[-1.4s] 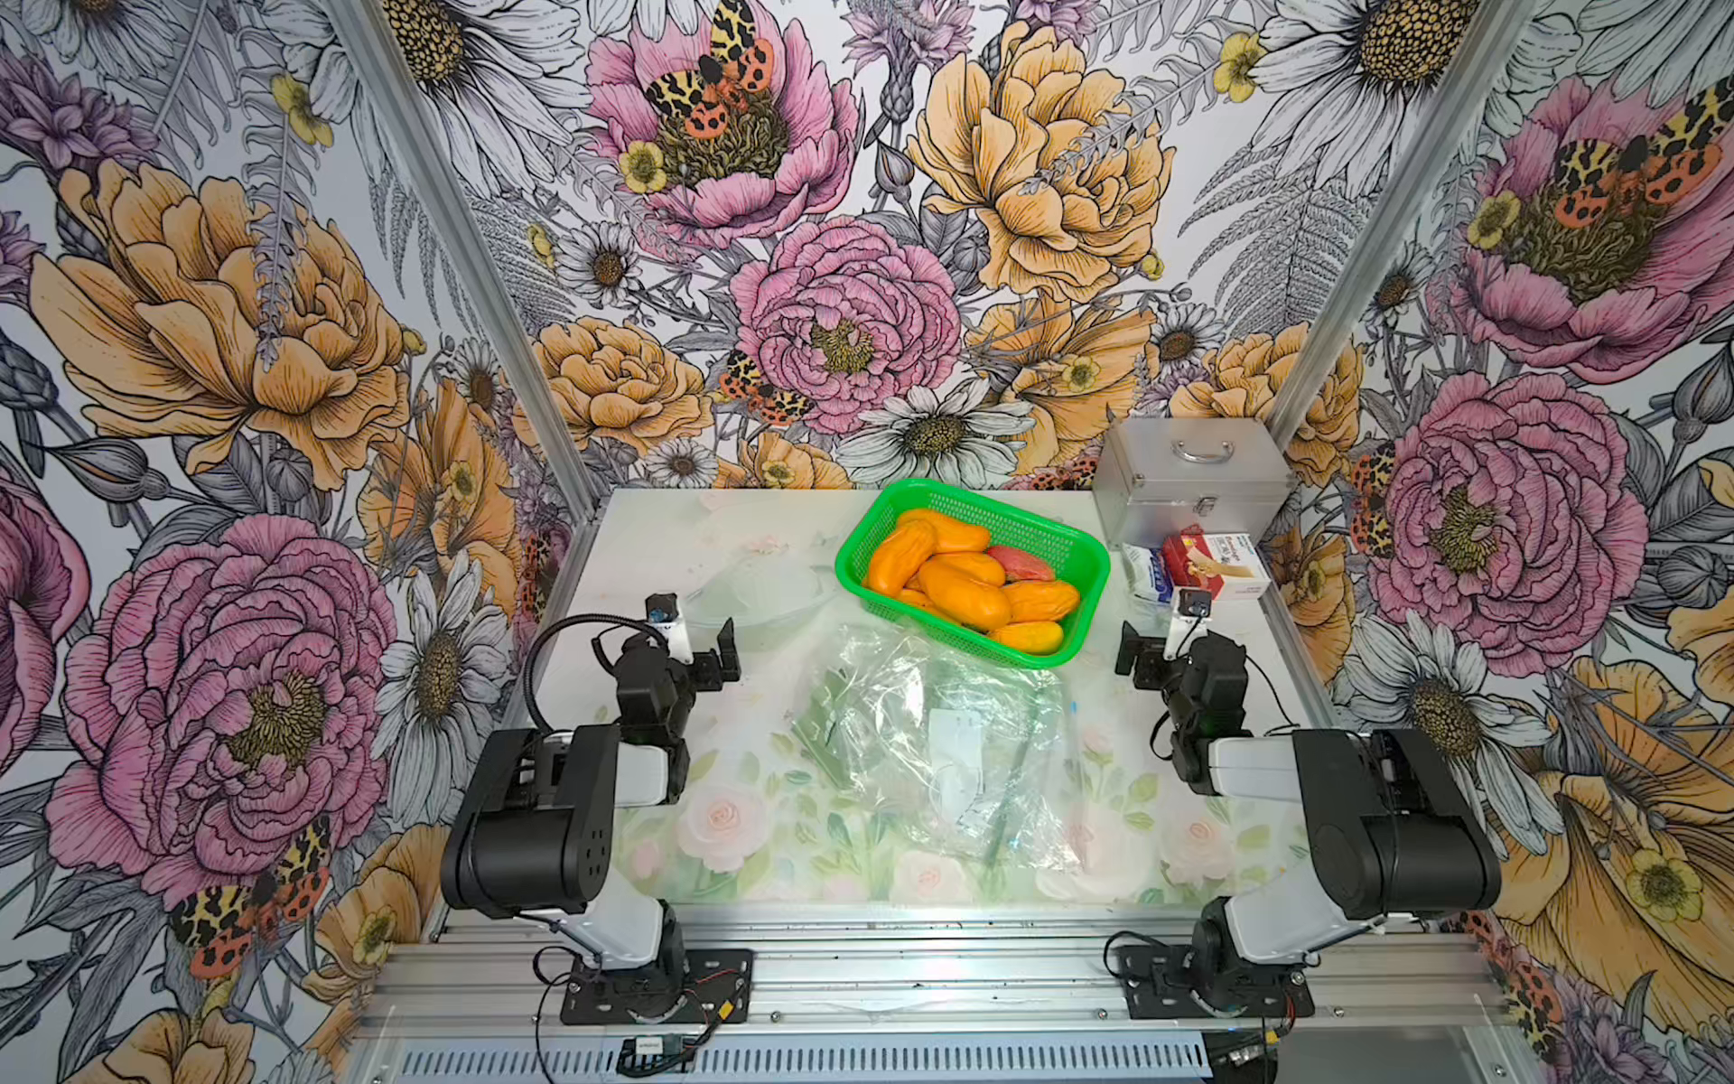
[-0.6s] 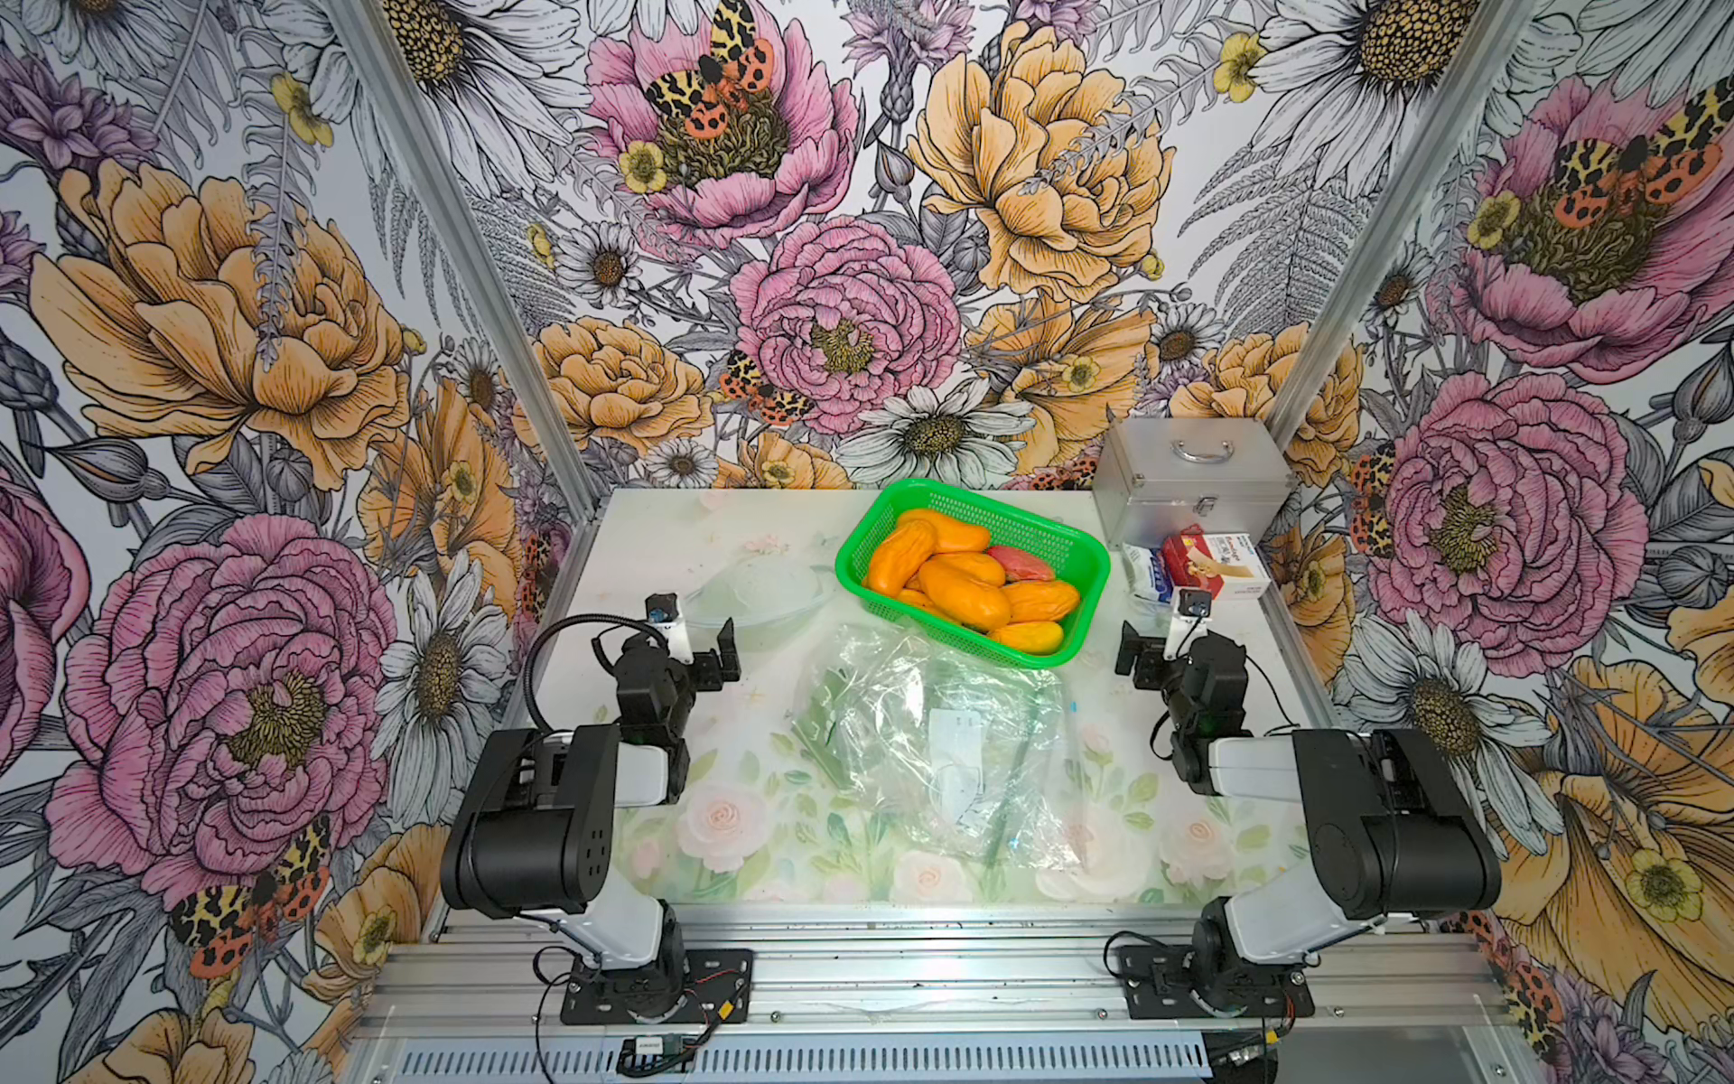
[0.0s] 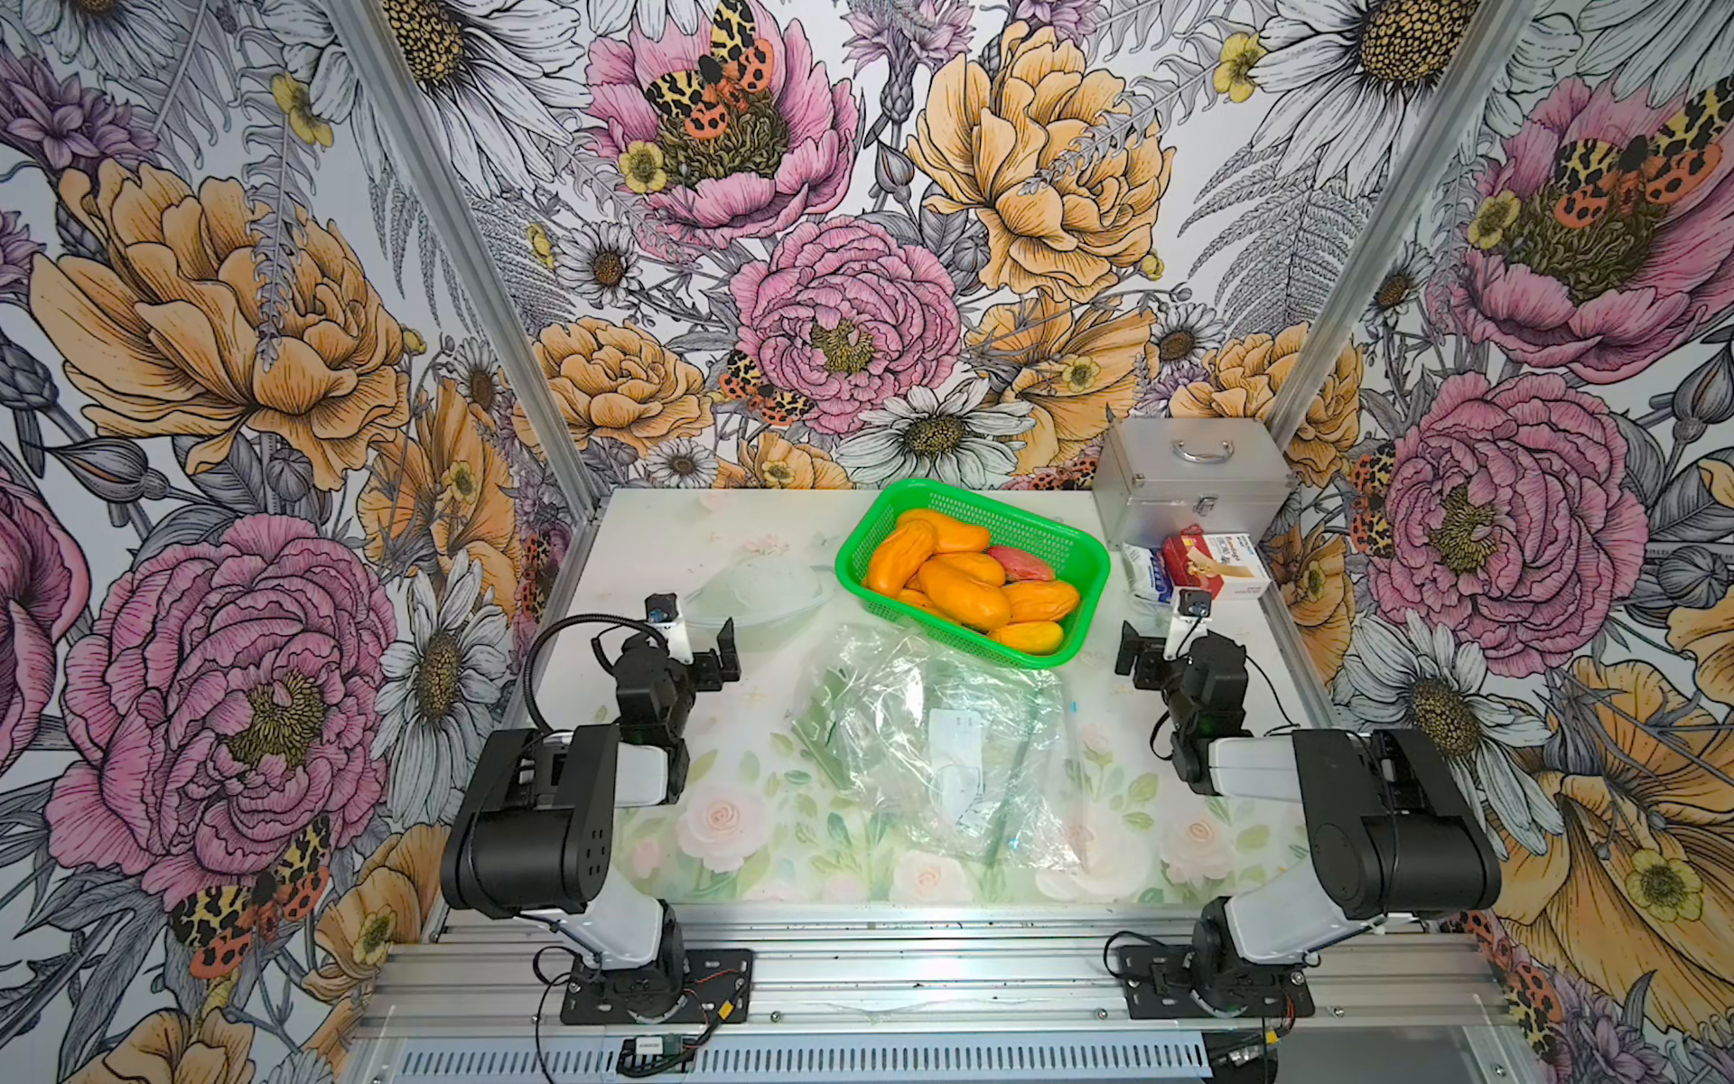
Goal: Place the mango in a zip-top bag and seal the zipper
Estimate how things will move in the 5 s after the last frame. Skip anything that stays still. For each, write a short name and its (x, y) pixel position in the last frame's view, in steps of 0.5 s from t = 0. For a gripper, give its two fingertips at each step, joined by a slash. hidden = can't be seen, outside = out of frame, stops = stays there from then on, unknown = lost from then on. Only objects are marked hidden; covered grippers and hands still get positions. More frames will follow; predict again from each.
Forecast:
robot's left gripper: (665, 625)/(730, 623) (657, 615)/(723, 613) (732, 578)/(802, 586) (753, 606)/(821, 602) (765, 654)/(831, 649) (813, 662)/(870, 661) (865, 660)/(907, 666) (881, 660)/(923, 669) (934, 715)/(964, 731) (894, 708)/(923, 717) (892, 715)/(918, 721)
robot's right gripper: (1125, 625)/(1193, 630) (1134, 621)/(1202, 628) (1188, 621)/(1259, 651) (1133, 708)/(1184, 737) (1079, 748)/(1126, 767) (1056, 746)/(1091, 756) (1062, 737)/(1062, 737) (1059, 726)/(1078, 732) (1070, 738)/(1099, 749) (1053, 748)/(1079, 761) (1039, 733)/(1053, 743)

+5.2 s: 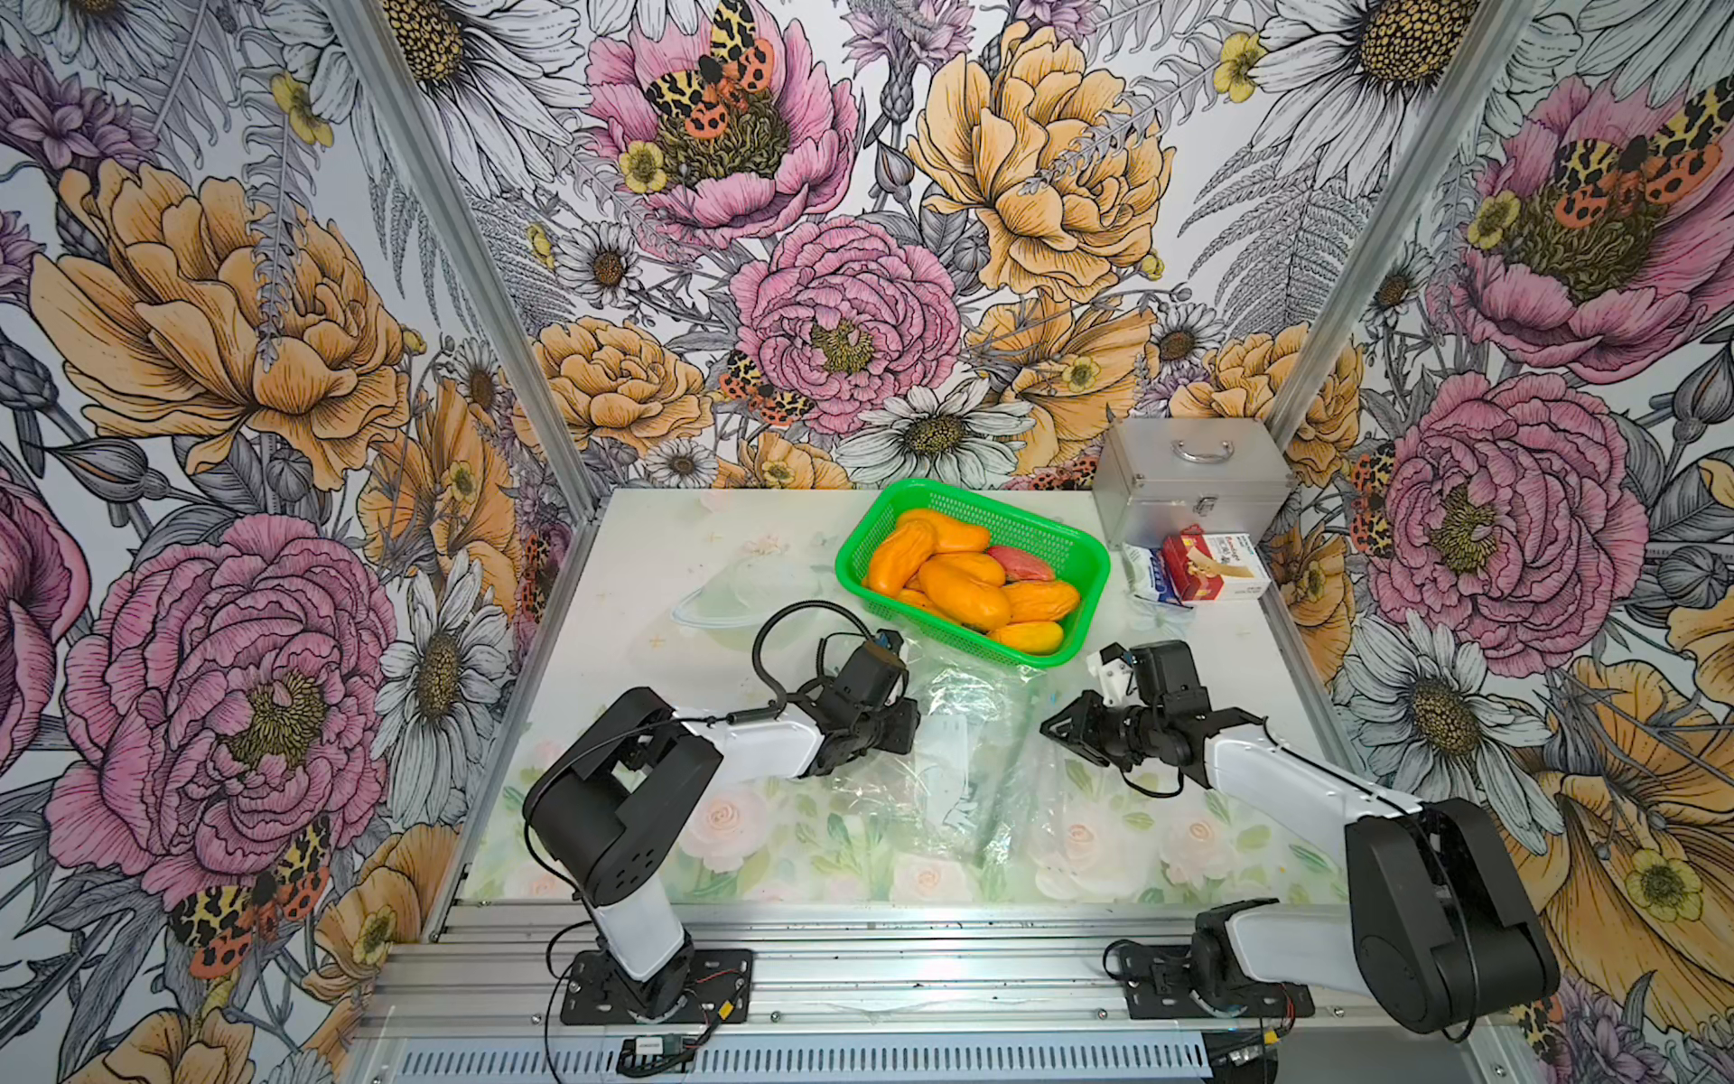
clear zip-top bag: (951, 745) (946, 744) (937, 731) (924, 703) (910, 675) (901, 656) stops
robot's left gripper: (892, 714)/(918, 719) (884, 714)/(910, 718) (867, 676)/(896, 680) (814, 629)/(853, 629) (802, 621)/(847, 620) (864, 644)/(909, 656) (916, 650)/(955, 660) (922, 639)/(954, 646) (928, 631)/(938, 633) (924, 624)/(924, 624) (896, 624)/(896, 624)
robot's right gripper: (1040, 730)/(1049, 735) (1042, 724)/(1043, 724) (1016, 723)/(1016, 724) (984, 691)/(984, 691) (946, 628)/(946, 628) (929, 583)/(929, 583) (923, 585)/(923, 585) (921, 586)/(922, 586) (921, 586)/(921, 586) (919, 582)/(929, 584) (925, 593)/(933, 594)

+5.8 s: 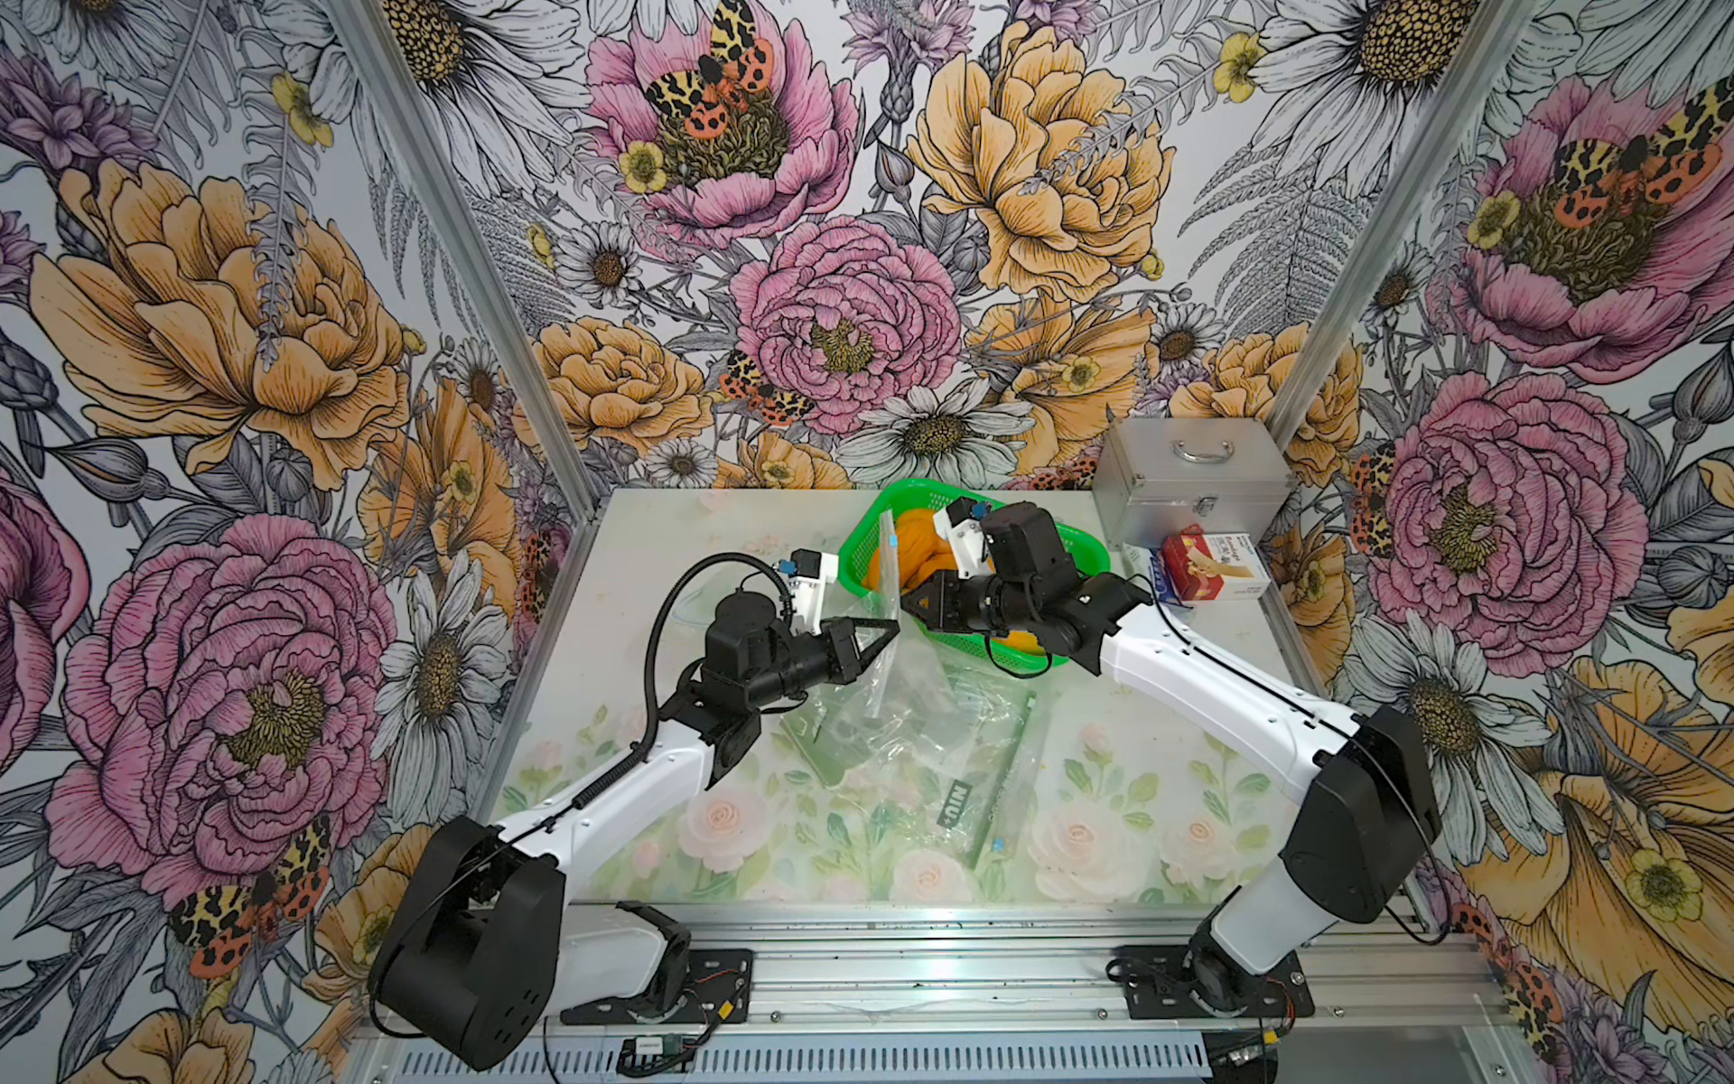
robot's left gripper: (896, 627)/(897, 627) (896, 630)/(896, 630) (896, 631)/(896, 631) (896, 631)/(896, 631) (898, 633)/(898, 633) (898, 633)/(898, 633) (900, 634)/(900, 634) (889, 646)/(893, 646) (853, 629)/(870, 624) (866, 618)/(886, 612) (864, 609)/(864, 609)
robot's right gripper: (900, 604)/(906, 604) (902, 596)/(909, 597) (895, 598)/(902, 598) (909, 586)/(921, 587) (903, 593)/(917, 595) (896, 600)/(910, 602) (884, 601)/(900, 603) (891, 625)/(893, 625) (888, 641)/(888, 641) stops

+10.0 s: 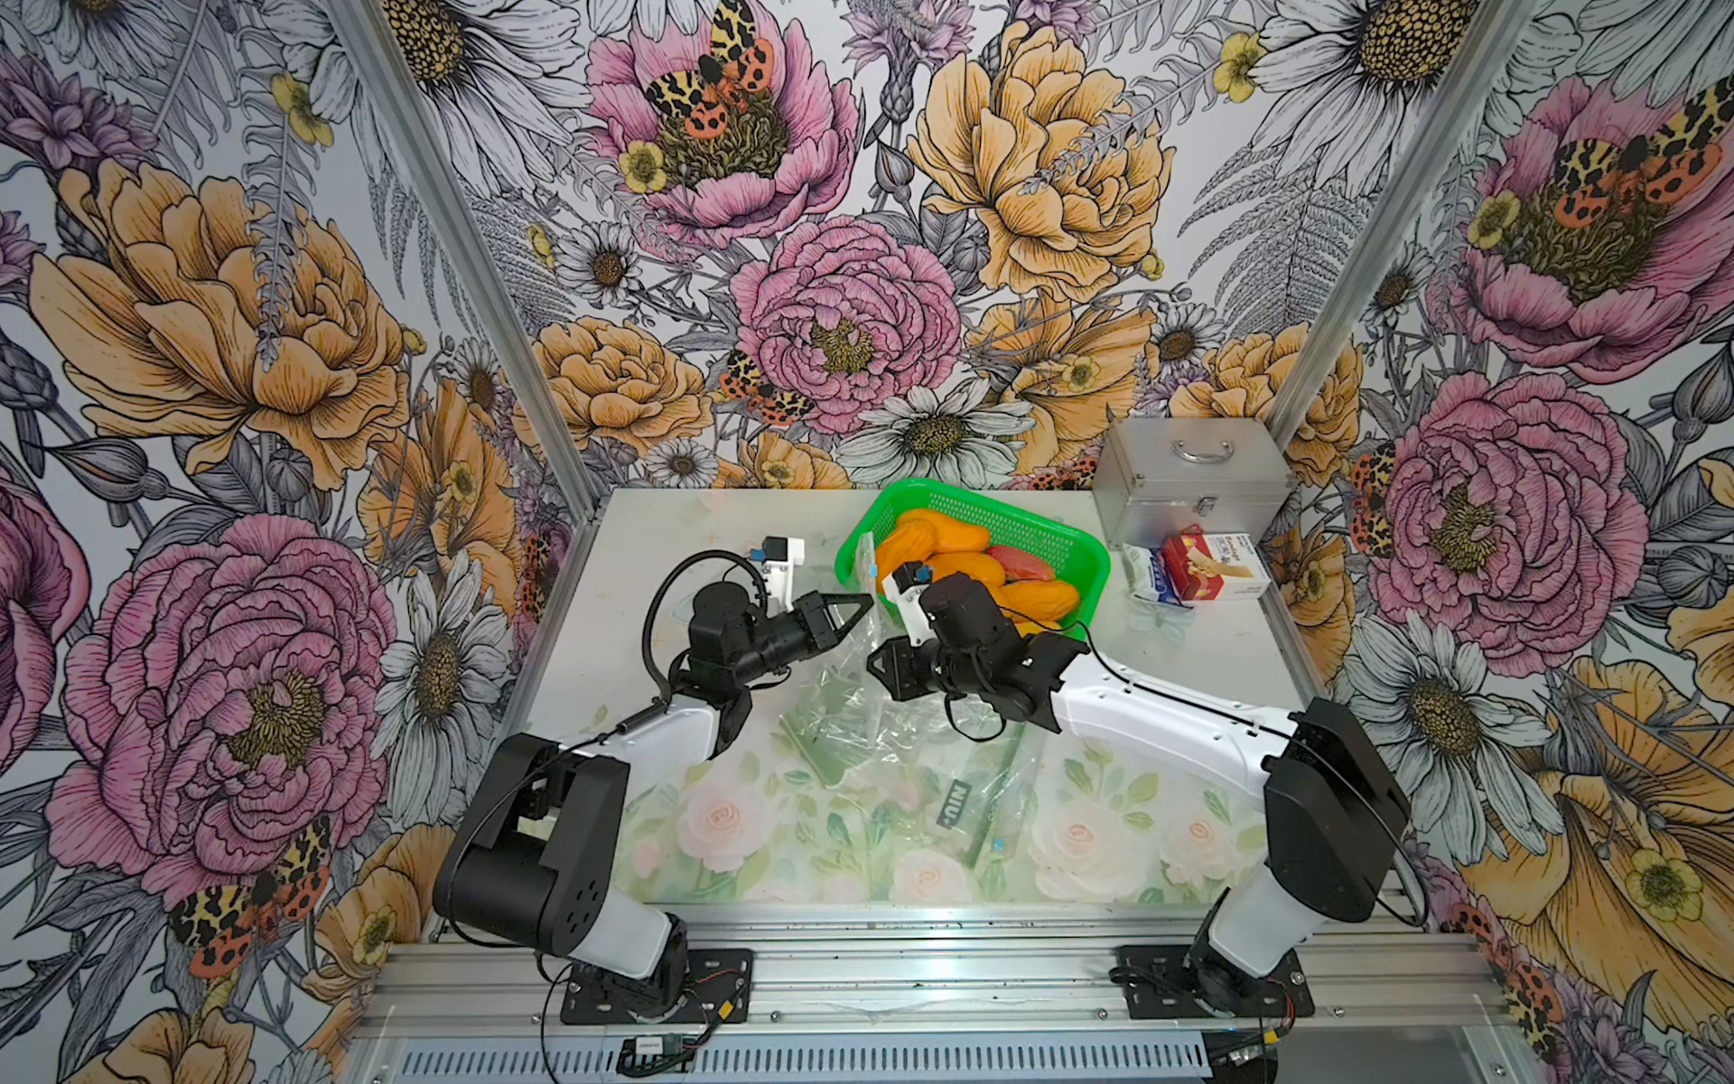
clear zip-top bag: (853, 664) (858, 664) (882, 664) (885, 665) (886, 667) (873, 641) (824, 589) (820, 606) stops
robot's left gripper: (871, 601)/(871, 601) (854, 607)/(866, 601) (869, 638)/(897, 641) (881, 665)/(903, 669) (894, 647)/(895, 647) (857, 608)/(857, 608) (762, 530)/(763, 530) (813, 617)/(813, 617) (825, 606)/(825, 606) (773, 589)/(773, 589) (770, 578)/(770, 578)
robot's right gripper: (866, 664)/(877, 662) (876, 657)/(877, 657) (900, 632)/(900, 632) (897, 634)/(898, 634) (897, 634)/(897, 634) (919, 631)/(920, 631) (827, 560)/(827, 560) (848, 623)/(859, 624) (838, 609)/(875, 612) (859, 621)/(890, 624) (847, 624)/(887, 622)

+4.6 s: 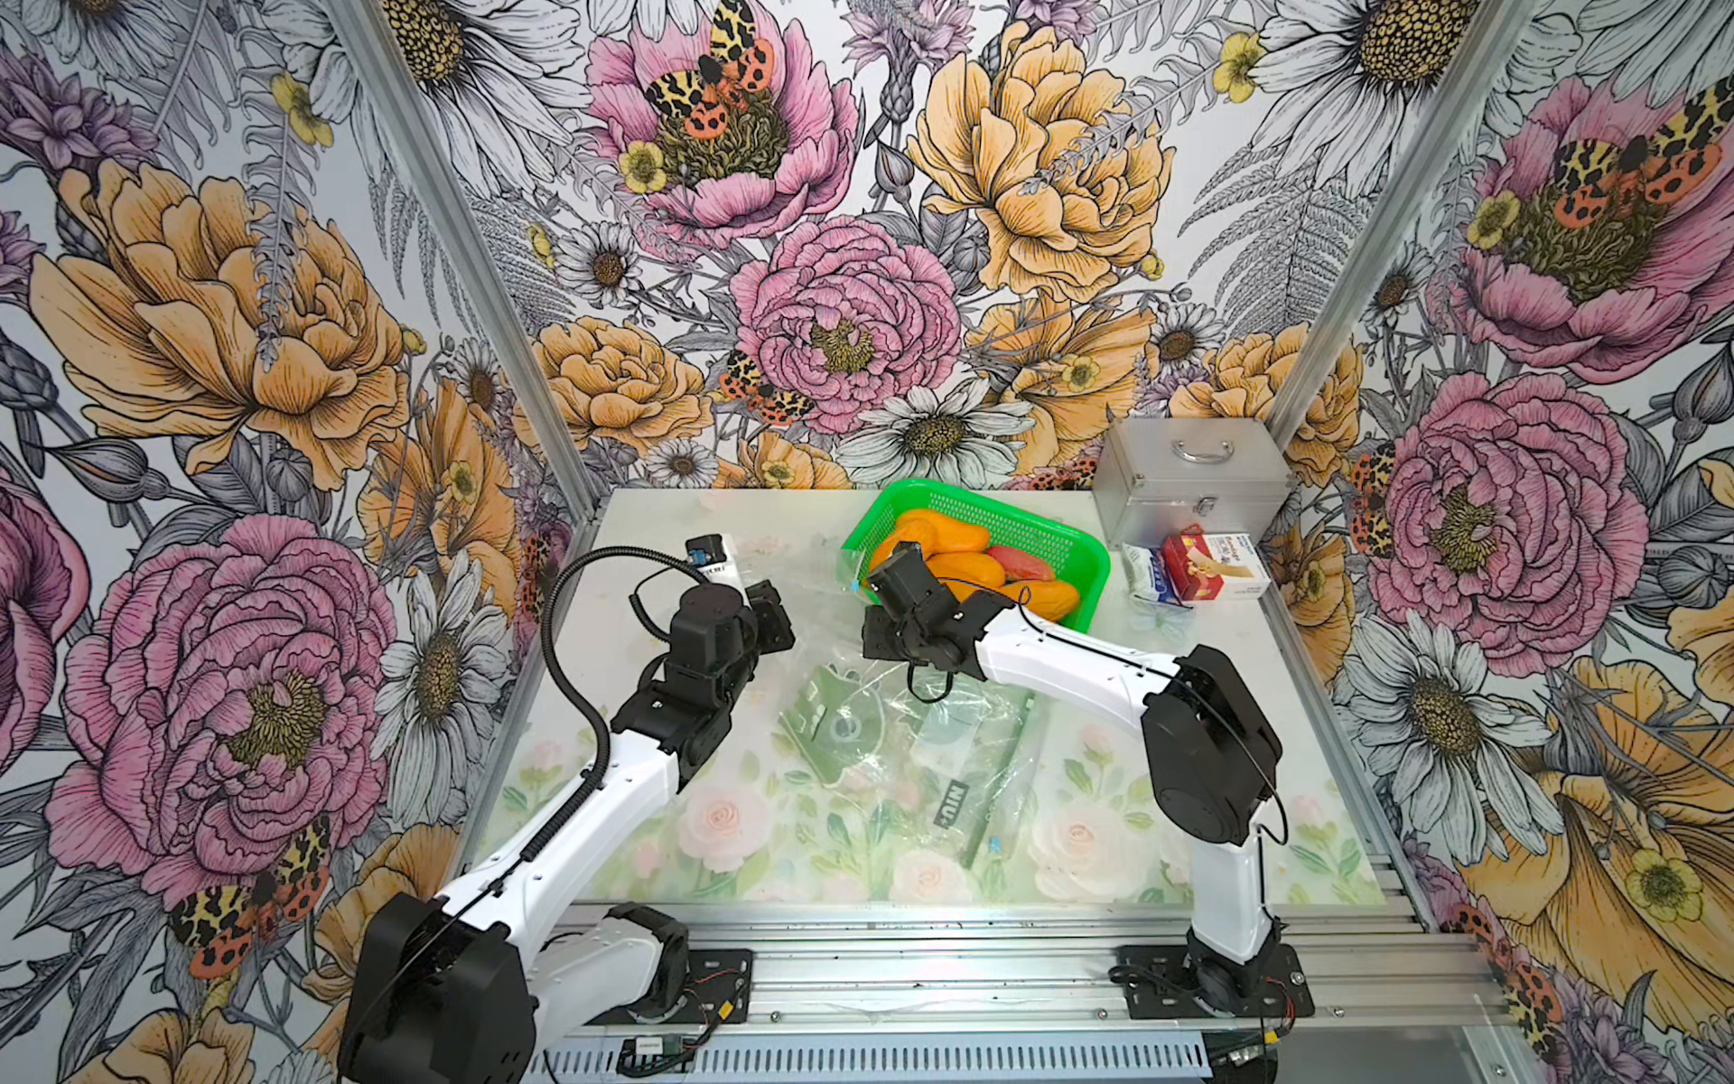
clear zip-top bag: (810, 612) (815, 614) (820, 616) (824, 618) (824, 618) (825, 618) (826, 618) (829, 615) (835, 610) (845, 618) (851, 612)
orange mango: (962, 593) (962, 593) (962, 593) (961, 592) (956, 585) (961, 572) (965, 558) (975, 575) (897, 631) (862, 629) (856, 602)
robot's left gripper: (765, 585)/(766, 584) (774, 580)/(774, 580) (783, 586)/(784, 586) (789, 588)/(789, 588) (793, 590)/(794, 590) (795, 592)/(795, 592) (796, 592)/(796, 592) (804, 587)/(805, 587) (818, 584)/(818, 584) (831, 603)/(832, 604) (856, 614)/(856, 614)
robot's right gripper: (867, 631)/(898, 633) (837, 618)/(882, 613) (905, 563)/(963, 553) (975, 596)/(1028, 588) (957, 607)/(994, 601) (963, 606)/(981, 603) (972, 583)/(994, 580) (976, 608)/(1002, 611) (901, 660)/(926, 664) (863, 651)/(888, 659) (853, 614)/(878, 626)

